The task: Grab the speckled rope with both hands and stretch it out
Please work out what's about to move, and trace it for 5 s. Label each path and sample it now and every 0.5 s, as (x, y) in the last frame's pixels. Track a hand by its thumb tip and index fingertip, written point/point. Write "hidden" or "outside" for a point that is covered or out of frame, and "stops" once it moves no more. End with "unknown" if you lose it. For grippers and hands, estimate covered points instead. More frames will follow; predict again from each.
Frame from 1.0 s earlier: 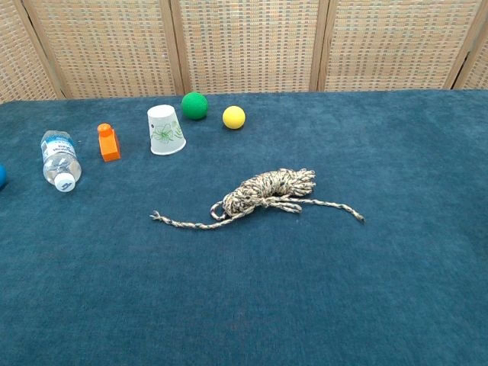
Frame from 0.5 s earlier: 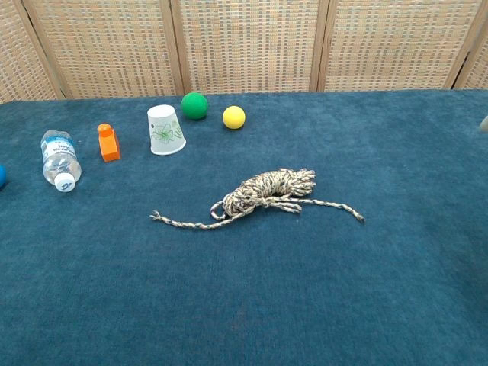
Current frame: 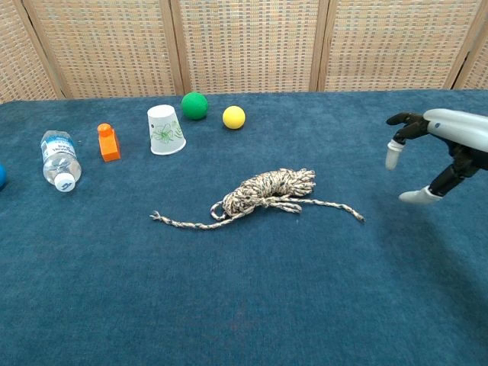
left robot hand: outside outside outside outside outside outside (72, 202)/(97, 156) (123, 208)/(141, 179) (152, 213)/(162, 198) (162, 220)/(169, 208) (166, 224)/(172, 215)
right robot hand: (401, 197)/(390, 168) (359, 210)/(357, 189) (355, 214)/(354, 197) (356, 222)/(356, 206) (355, 221)/(358, 214) (357, 215)/(358, 210) (353, 210)/(353, 205) (348, 209)/(349, 205) stops

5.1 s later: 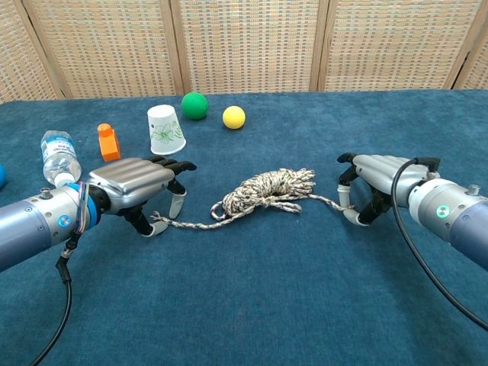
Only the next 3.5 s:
speckled rope: (265, 194) (265, 194) (266, 193) (260, 187) (260, 180) (257, 183) (258, 191) (258, 191)
left robot hand: (166, 224)/(172, 217) (169, 223)/(172, 219) (169, 219)/(172, 216) (127, 187)/(130, 184) (67, 165)/(70, 162) (33, 162)/(42, 149) (21, 153)/(32, 99) (0, 126)/(4, 33)
right robot hand: (345, 211)/(345, 207) (345, 211)/(345, 207) (348, 210)/(348, 206) (370, 191)/(371, 186) (422, 175)/(422, 171) (454, 176)/(448, 151) (461, 172)/(444, 97) (469, 144)/(451, 42)

